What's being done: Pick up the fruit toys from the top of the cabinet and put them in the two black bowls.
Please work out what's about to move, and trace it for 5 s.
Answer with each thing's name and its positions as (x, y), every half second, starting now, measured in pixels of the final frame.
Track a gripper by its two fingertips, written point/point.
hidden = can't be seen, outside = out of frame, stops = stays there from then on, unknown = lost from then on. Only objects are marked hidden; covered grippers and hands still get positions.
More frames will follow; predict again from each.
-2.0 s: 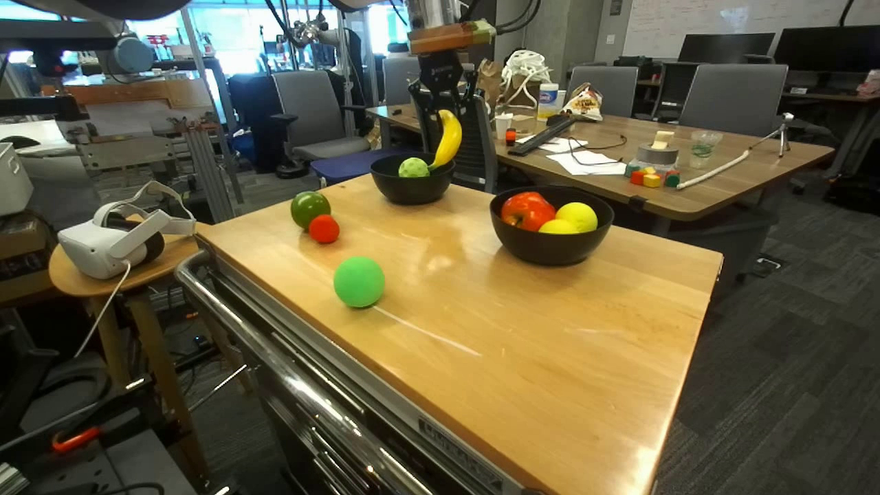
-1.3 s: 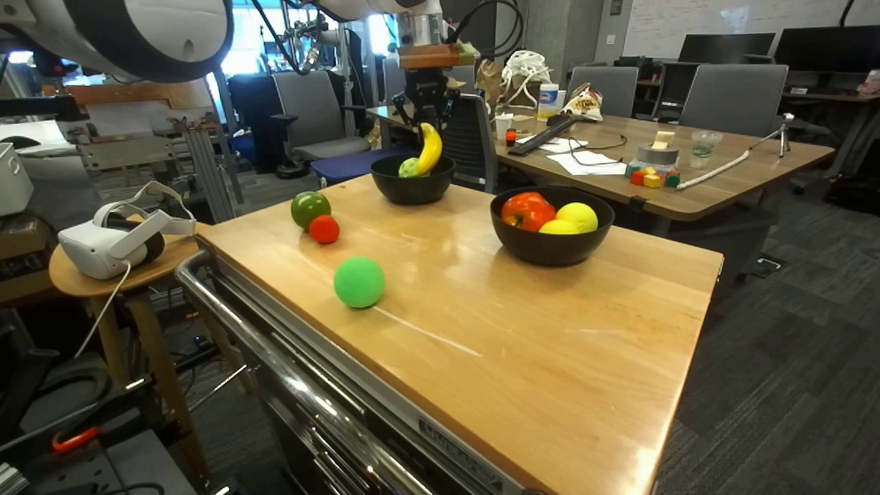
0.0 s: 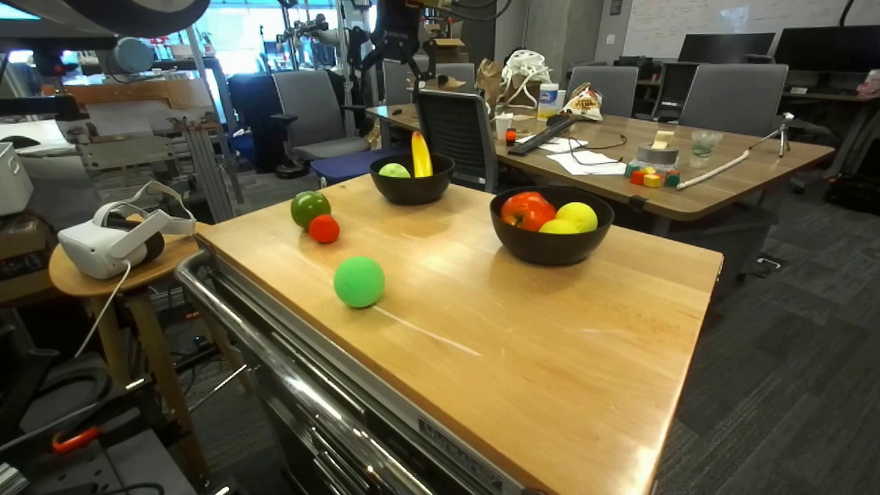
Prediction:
gripper: (415, 105)/(367, 97) (412, 108)/(365, 100) (380, 84)/(334, 81) (352, 63)/(306, 62) (360, 61)/(317, 63) outside/(334, 8) outside outside (328, 2)/(299, 13) (286, 14)/(267, 25) (278, 123)/(261, 128)

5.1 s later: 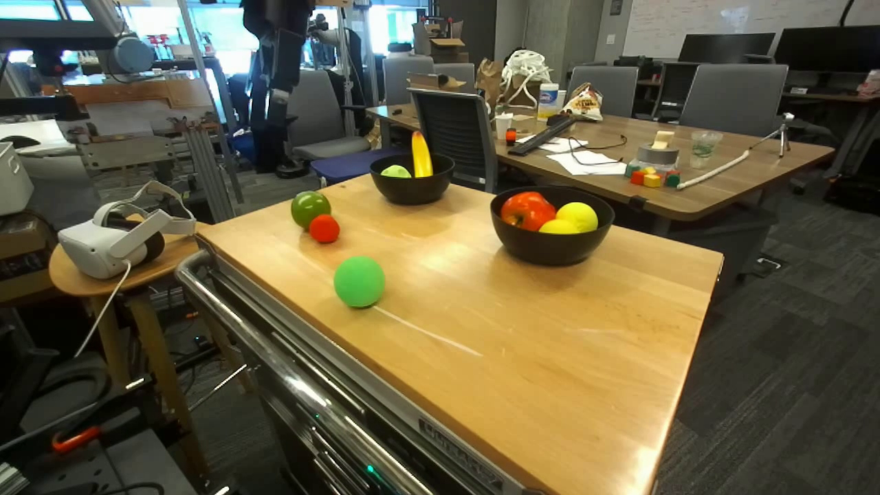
dark green toy avocado: (311, 210) (311, 210) (311, 210) (311, 210) (311, 210) (311, 210) (311, 210) (311, 210) (306, 210) (306, 202) (358, 146)
gripper: (277, 125)/(260, 129) (321, 164)/(287, 161) (316, 195)/(289, 187) (290, 190)/(250, 180) (286, 180)/(235, 170) (322, 162)/(270, 174) (339, 157)/(292, 164) (339, 172)/(291, 177) (332, 207)/(283, 208) (325, 217)/(287, 218) (372, 136)/(337, 145)

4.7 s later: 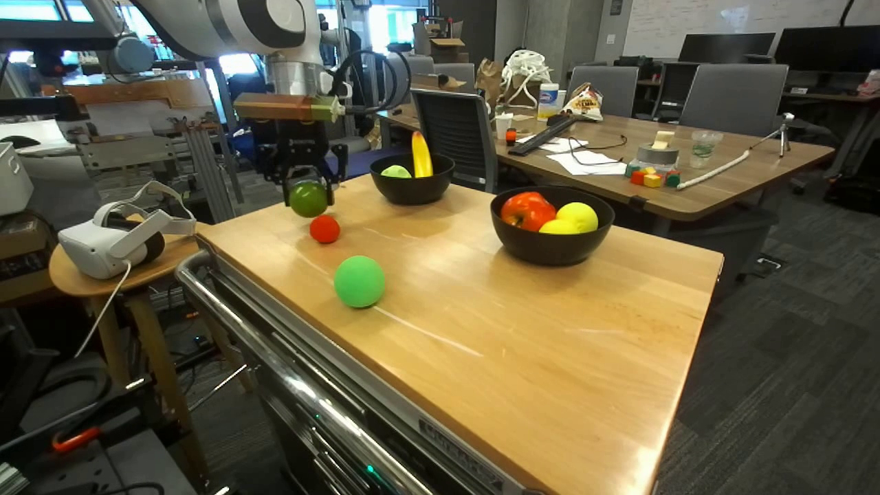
dark green toy avocado: (308, 198) (383, 119) (403, 131) (419, 149) (435, 166) stops
gripper: (331, 204)/(294, 205) (403, 115)/(370, 129) (452, 153)/(422, 165) (447, 137)/(408, 147) (389, 115)/(348, 118) (352, 115)/(316, 111) (350, 128)/(314, 124) (324, 172)/(291, 163) (324, 209)/(298, 196) (330, 237)/(308, 223) (327, 240)/(316, 231)

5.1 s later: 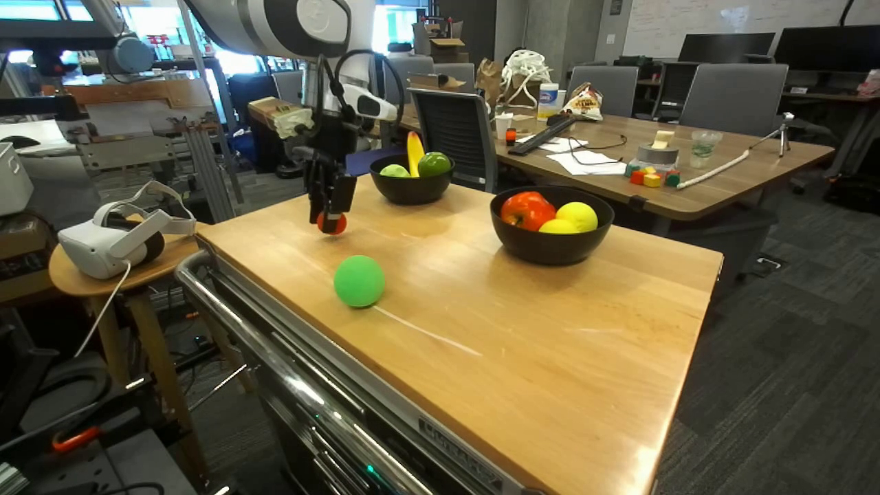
small red toy fruit: (331, 221) (363, 165) (391, 143) (408, 159) stops
bright green ball: (359, 282) (359, 282) (359, 282) (359, 282) (359, 282) (359, 282) (359, 282) (359, 282) (359, 282) (366, 282) (387, 284)
gripper: (329, 234)/(318, 226) (363, 125)/(347, 128) (400, 163)/(384, 164) (416, 152)/(387, 155) (383, 135)/(359, 133) (341, 152)/(335, 142) (335, 167)/(330, 157) (329, 231)/(337, 213) (321, 264)/(340, 237) (318, 300)/(341, 269) (326, 306)/(337, 292)

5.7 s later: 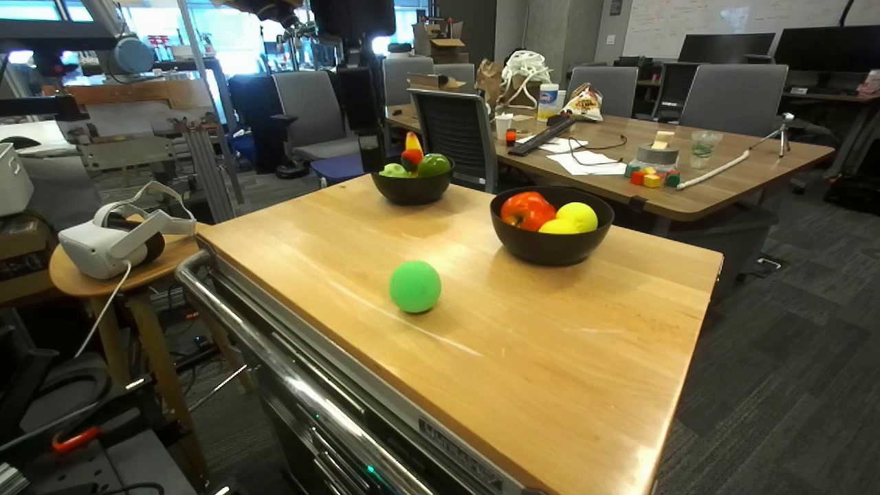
bright green ball: (415, 286) (407, 286) (402, 287) (407, 287) (407, 286) (407, 287) (408, 282) (419, 241) (441, 183) (519, 71) (553, 161)
gripper: (377, 172)/(380, 166) (380, 191)/(384, 173) (388, 128)/(383, 119) (392, 162)/(388, 151) (437, 219)/(437, 195) (438, 270)/(452, 233) (415, 305)/(441, 264) (404, 311)/(423, 286) (460, 224)/(465, 214) (569, 81)/(568, 78) (582, 191)/(582, 188)

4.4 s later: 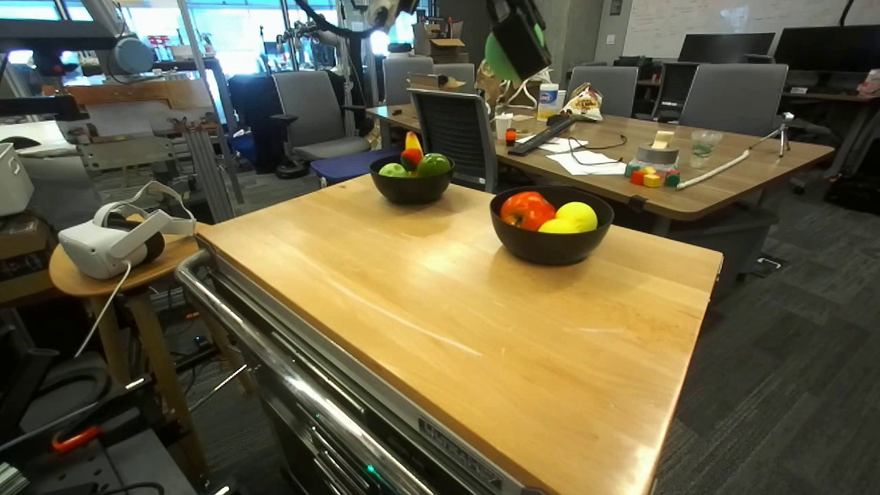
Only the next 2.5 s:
bright green ball: (512, 52) (549, 146) (556, 192) (546, 196) (531, 213) (531, 213)
gripper: (553, 82)/(553, 80) (582, 172)/(582, 169) (587, 226)/(586, 220) (560, 198)/(559, 177) (496, 56)/(498, 58) outside

